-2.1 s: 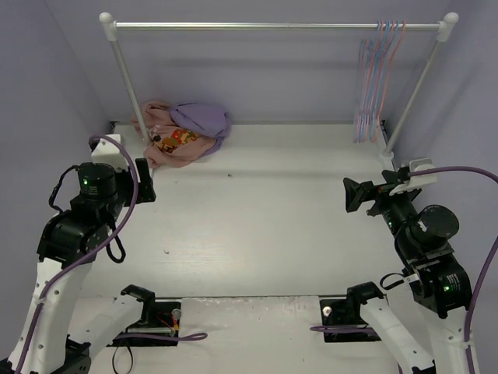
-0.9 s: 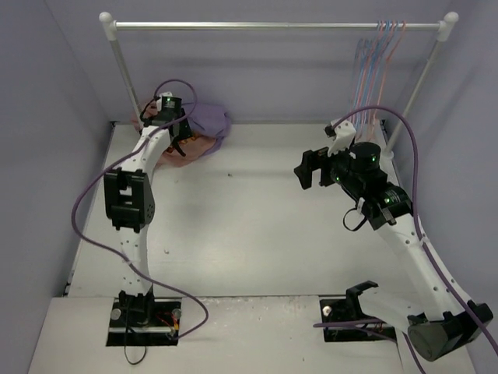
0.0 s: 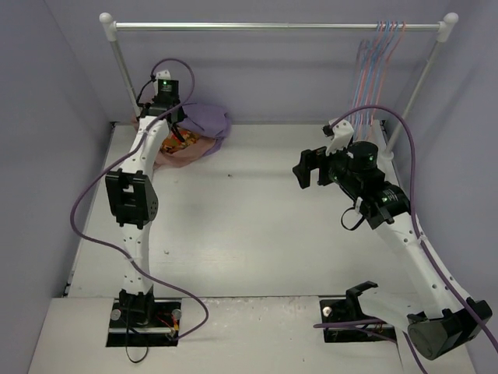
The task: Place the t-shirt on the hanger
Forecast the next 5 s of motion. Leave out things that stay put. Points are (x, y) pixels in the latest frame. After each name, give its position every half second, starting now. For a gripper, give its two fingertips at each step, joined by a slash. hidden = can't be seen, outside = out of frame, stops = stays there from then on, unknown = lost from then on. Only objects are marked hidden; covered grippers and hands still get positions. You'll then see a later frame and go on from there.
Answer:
pink t-shirt: (173, 139) (173, 139) (173, 139) (178, 139) (196, 142) (215, 176) (233, 226) (237, 236) (237, 236) (236, 217) (233, 164)
robot's left gripper: (177, 117)/(177, 117) (173, 134)/(187, 127) (176, 156)/(184, 149) (180, 147)/(180, 147) (205, 88)/(205, 88) (189, 193)/(192, 193) (172, 236)/(183, 232) (191, 237)/(201, 235) (196, 240)/(206, 238) (201, 240)/(201, 240) (185, 78)/(186, 78)
robot's right gripper: (293, 169)/(320, 158) (297, 168)/(324, 157) (299, 170)/(327, 160) (299, 172)/(326, 162) (301, 173)/(329, 162) (300, 185)/(325, 175) (261, 217)/(280, 207) (239, 244)/(250, 234) (242, 264)/(252, 255) (246, 261)/(247, 261) (260, 103)/(261, 103)

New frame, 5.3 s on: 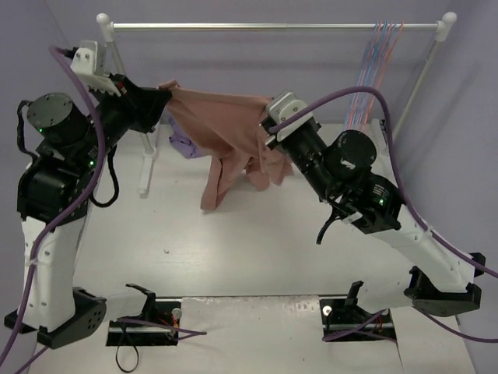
pink t-shirt: (231, 136) (229, 182) (232, 215) (233, 208) (234, 193) stops
robot's left gripper: (169, 91)/(169, 91) (195, 219)/(195, 219) (180, 234)/(191, 232) (186, 238)/(193, 236) (195, 215)/(195, 215) (193, 218)/(202, 216) (188, 200)/(202, 198) (182, 204)/(197, 202) (184, 206)/(199, 204) stops
robot's right gripper: (268, 103)/(269, 102) (262, 222)/(271, 208) (257, 232)/(276, 221) (267, 234)/(275, 231) (280, 187)/(281, 186) (275, 197)/(290, 187) (288, 94)/(311, 90) (368, 77)/(380, 80) (396, 99)/(404, 102) (388, 93)/(398, 97) (381, 89)/(391, 93)

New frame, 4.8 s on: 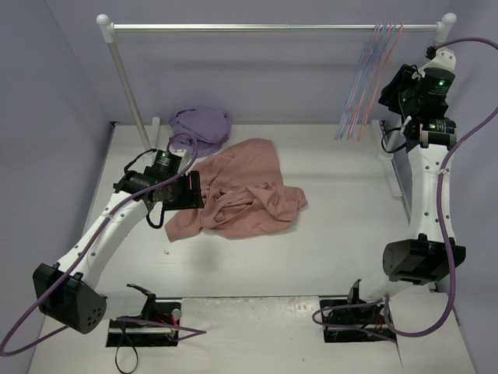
pink wire hanger: (376, 86) (378, 86) (383, 85) (391, 86) (403, 94) (378, 145) (343, 180) (329, 192) (310, 199) (287, 205) (278, 209)
robot's left gripper: (187, 207)/(202, 206) (187, 205)/(202, 204) (187, 205)/(202, 204) (188, 205)/(202, 204) (188, 205)/(202, 204) (190, 207)/(205, 206) (195, 206)/(209, 205) (196, 212)/(210, 211) (205, 210)/(215, 210) (207, 219)/(217, 219) (212, 216)/(212, 216)
robot's right gripper: (385, 90)/(395, 94) (377, 90)/(387, 93) (380, 96)/(382, 97) (385, 92)/(386, 93) (396, 101)/(397, 101) (372, 160)/(373, 160) (338, 190)/(339, 190) (334, 204)/(335, 204) (315, 209)/(316, 208) (303, 218)/(303, 218) (293, 227)/(293, 226)

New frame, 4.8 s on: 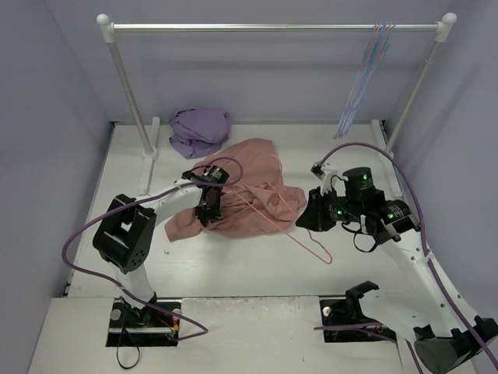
pink t-shirt: (237, 194) (237, 192) (234, 190) (233, 190) (230, 189) (226, 180) (219, 178) (216, 191) stops
pink wire hanger: (281, 209) (271, 210) (257, 206) (251, 198) (248, 200) (243, 186) (237, 167) (236, 190) (238, 201) stops
robot's left gripper: (211, 220)/(212, 221) (211, 199)/(211, 199) (203, 183)/(203, 183) (206, 184)/(208, 185) (203, 179)/(203, 179) (206, 161)/(206, 161) (213, 125)/(213, 125) (222, 171)/(222, 172) (194, 158)/(207, 159) (182, 183)/(194, 185) (197, 189)/(205, 196)
robot's right gripper: (297, 224)/(297, 224) (286, 224)/(287, 223) (276, 219)/(276, 219) (269, 208)/(269, 207) (264, 212)/(265, 212) (259, 201)/(259, 201) (247, 166)/(247, 165) (252, 194)/(252, 194) (255, 206)/(255, 205) (252, 207)/(252, 207) (249, 201)/(250, 201)

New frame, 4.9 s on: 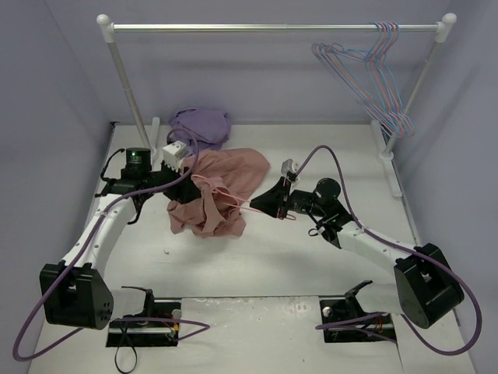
pink t-shirt: (216, 192) (216, 192) (214, 192) (211, 192) (205, 189) (206, 192) (208, 194) stops
pink wire hanger: (236, 200) (233, 194) (230, 189) (226, 179) (220, 157) (212, 157) (211, 165) (210, 168) stops
robot's left gripper: (194, 187)/(203, 193) (205, 184)/(211, 193) (212, 181)/(215, 188) (215, 179)/(215, 179) (209, 155)/(210, 156) (203, 162)/(204, 163) (203, 172)/(204, 172) stops
robot's right gripper: (249, 203)/(249, 203) (250, 197)/(250, 197) (254, 185)/(254, 184) (254, 177)/(254, 177) (255, 154)/(264, 144) (278, 148)/(288, 147) (226, 194)/(240, 193) (211, 198)/(225, 198) (217, 200)/(229, 200) (218, 184)/(232, 183) (208, 194)/(220, 191)

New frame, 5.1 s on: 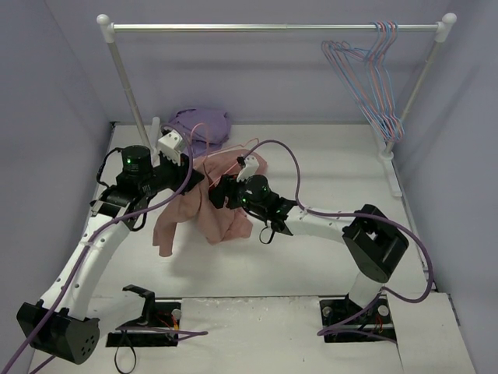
pink t-shirt: (210, 196) (210, 196) (210, 197) (213, 198) (221, 196) (223, 195) (231, 188) (228, 188) (229, 197) (232, 199) (228, 198)
pink wire hanger: (209, 169) (209, 169) (209, 169) (209, 166) (214, 172) (216, 175) (219, 173) (221, 178) (226, 190) (229, 189) (227, 185)
robot's left gripper: (203, 174)/(204, 175) (204, 175)/(205, 176) (202, 175)/(203, 175) (199, 171)/(201, 172) (205, 177)/(206, 178) (204, 180)/(205, 182) (210, 183)/(211, 184) (218, 187)/(218, 188) (224, 203)/(224, 204) (225, 199)/(225, 200) (223, 192)/(224, 193)
robot's right gripper: (206, 195)/(219, 192) (216, 187)/(229, 187) (223, 191)/(236, 191) (255, 173)/(268, 173) (273, 155)/(285, 153) (276, 150)/(288, 147) (282, 137)/(283, 137) (266, 113)/(266, 112) (256, 149)/(262, 144) (264, 157)/(276, 147) (278, 182)/(289, 167)

